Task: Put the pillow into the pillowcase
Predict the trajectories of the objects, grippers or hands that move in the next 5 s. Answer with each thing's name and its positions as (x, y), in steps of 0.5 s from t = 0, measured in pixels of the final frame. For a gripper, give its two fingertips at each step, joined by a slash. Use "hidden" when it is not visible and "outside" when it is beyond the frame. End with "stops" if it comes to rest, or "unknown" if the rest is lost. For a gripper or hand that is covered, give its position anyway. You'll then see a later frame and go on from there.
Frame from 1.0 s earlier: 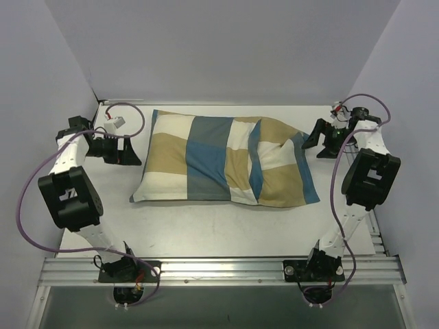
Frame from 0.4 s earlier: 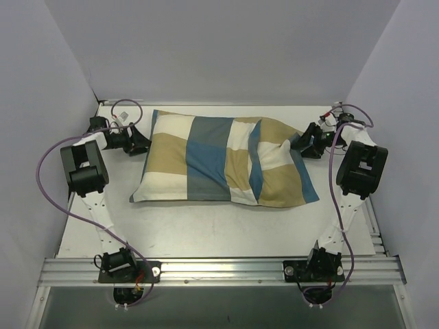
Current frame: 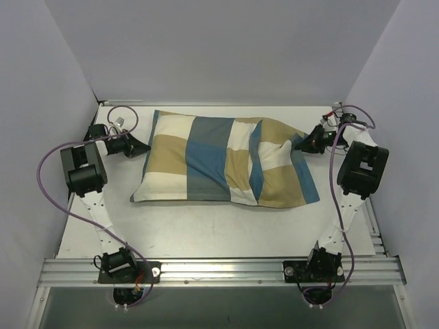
pillow in checked pillowcase: (225, 159) (223, 163) (226, 167) (228, 152) (230, 141) (231, 138) (229, 136) (229, 138) (235, 162) (228, 144) (228, 144)
robot's left gripper: (150, 147)/(150, 147) (132, 146)/(133, 146) (125, 188)/(135, 188) (139, 192)/(139, 192) (125, 181)/(139, 188) (151, 182)/(163, 193) (153, 164)/(153, 164) (123, 121)/(123, 121) (140, 117)/(140, 117) (111, 115)/(131, 115) (149, 169)/(167, 173)
robot's right gripper: (296, 148)/(297, 149) (317, 165)/(318, 166) (310, 194)/(323, 202) (309, 193)/(311, 194) (315, 186)/(337, 185) (305, 177)/(323, 166) (310, 163)/(311, 162) (354, 108)/(357, 107) (323, 104)/(326, 103) (331, 120)/(358, 119) (283, 185)/(306, 185)

